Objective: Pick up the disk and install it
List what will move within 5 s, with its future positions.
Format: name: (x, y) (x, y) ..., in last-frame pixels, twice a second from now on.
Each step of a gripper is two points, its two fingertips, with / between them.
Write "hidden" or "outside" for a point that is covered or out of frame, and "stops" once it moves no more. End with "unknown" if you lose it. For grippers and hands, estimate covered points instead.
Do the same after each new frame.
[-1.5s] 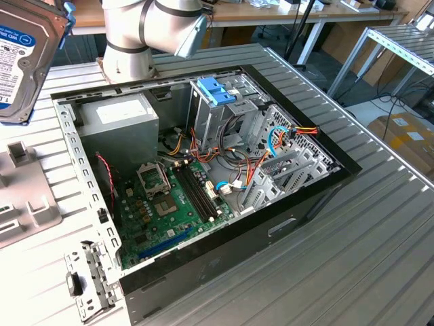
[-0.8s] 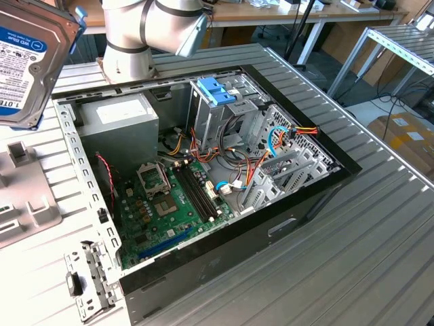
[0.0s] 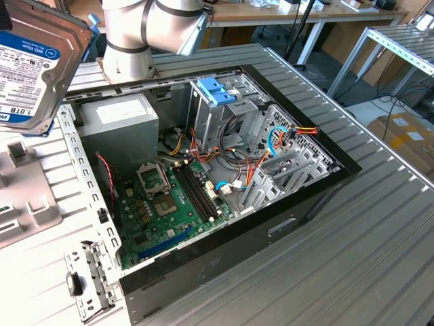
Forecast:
hard disk in blue caddy: (12, 69) (21, 72) (31, 74) (40, 77) (55, 79) (71, 80) (84, 81) (98, 81) (112, 80) (123, 80) (133, 79)
gripper: outside outside/(6, 36) (7, 22)/(15, 40) (24, 27)/(33, 44) (40, 28)/(50, 46) (60, 31)/(70, 48) (76, 33)/(87, 49) (90, 34)/(101, 50) (105, 34)/(117, 51) (121, 35)/(133, 51) (133, 36)/(145, 52)

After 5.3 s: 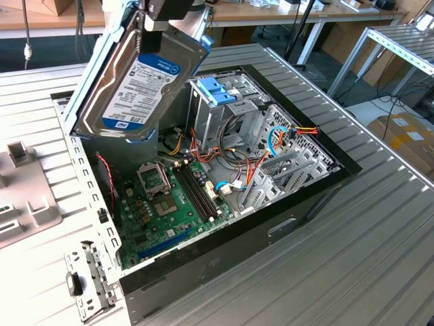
hard disk in blue caddy: (139, 79) (154, 78) (167, 77) (178, 77) (194, 76) (209, 75) (218, 76) (229, 78) (239, 82) (248, 86) (257, 90)
gripper: (141, 37)/(153, 52) (158, 37)/(171, 53) (170, 38)/(183, 53) (182, 39)/(195, 53) (199, 40)/(213, 54) (216, 42)/(230, 56) (227, 43)/(241, 57) (239, 45)/(253, 59) (251, 49)/(266, 63) (262, 54)/(277, 68) (272, 59)/(287, 73)

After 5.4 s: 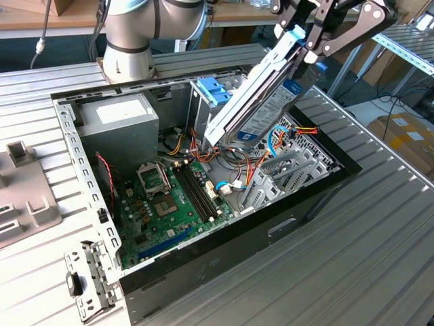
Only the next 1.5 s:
hard disk in blue caddy: (264, 93) (274, 95) (284, 96) (294, 96)
gripper: (278, 61)/(294, 76) (287, 64)/(302, 78) (297, 64)/(313, 78) (308, 65)/(323, 78)

